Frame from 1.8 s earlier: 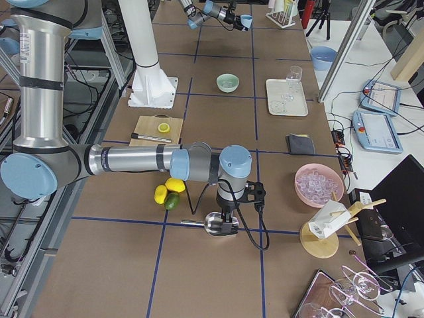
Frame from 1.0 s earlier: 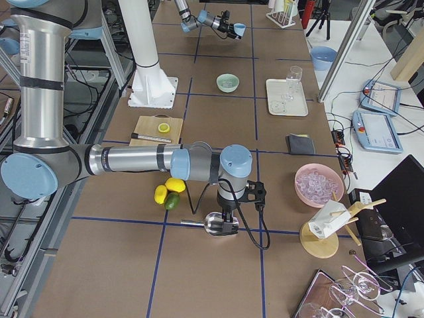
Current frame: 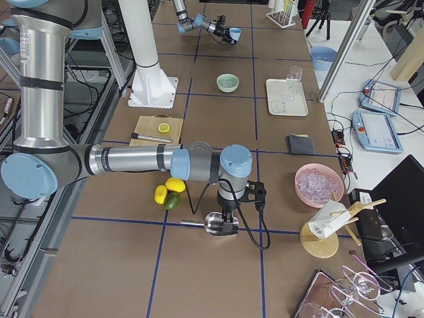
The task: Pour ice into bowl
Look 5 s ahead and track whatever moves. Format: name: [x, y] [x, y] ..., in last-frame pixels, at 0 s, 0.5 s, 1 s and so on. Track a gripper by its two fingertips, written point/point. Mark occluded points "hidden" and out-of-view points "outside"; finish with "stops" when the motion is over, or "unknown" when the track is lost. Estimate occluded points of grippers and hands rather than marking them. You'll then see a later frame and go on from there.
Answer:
robot's left gripper: [235, 38]/[234, 44] [235, 38]/[234, 43] [235, 34]/[235, 41] [237, 27]/[236, 33] [237, 23]/[235, 30] [245, 19]/[240, 27] [255, 9]/[249, 19] outside/[257, 2] outside outside outside
robot's right gripper: [226, 205]/[226, 228] [226, 205]/[226, 228] [226, 205]/[226, 228] [227, 205]/[226, 228] [227, 204]/[226, 228] [227, 204]/[227, 227] [227, 204]/[227, 227] [227, 204]/[226, 227] [228, 203]/[228, 226] [236, 187]/[238, 210] [241, 145]/[246, 163]

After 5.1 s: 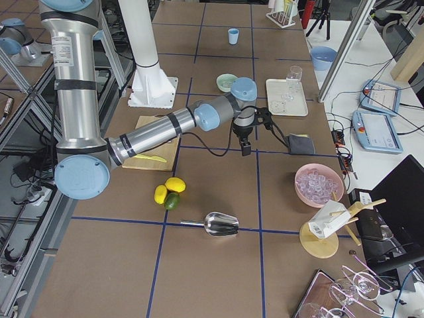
light green bowl: [227, 83] [227, 83] [227, 83] [227, 83] [227, 83] [227, 83] [229, 80] [231, 78] [236, 83] [236, 111] [236, 139]
robot's right gripper: [240, 138]/[245, 156] [230, 103]/[233, 118] [226, 89]/[226, 101] [229, 82]/[229, 93] [228, 83]/[228, 91] [228, 87]/[228, 93] [228, 90]/[228, 90] [231, 84]/[231, 84] [239, 96]/[239, 97] [240, 136]/[240, 137] [231, 166]/[231, 167]

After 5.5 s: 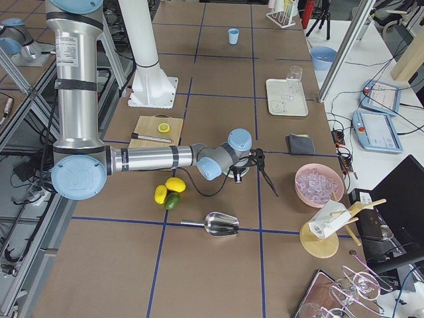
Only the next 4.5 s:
robot's right gripper: [236, 176]/[236, 177] [235, 177]/[235, 177] [234, 173]/[235, 178] [239, 171]/[242, 188] [242, 195]/[247, 216] [237, 206]/[239, 229] [233, 207]/[234, 231] [231, 206]/[233, 229] stops

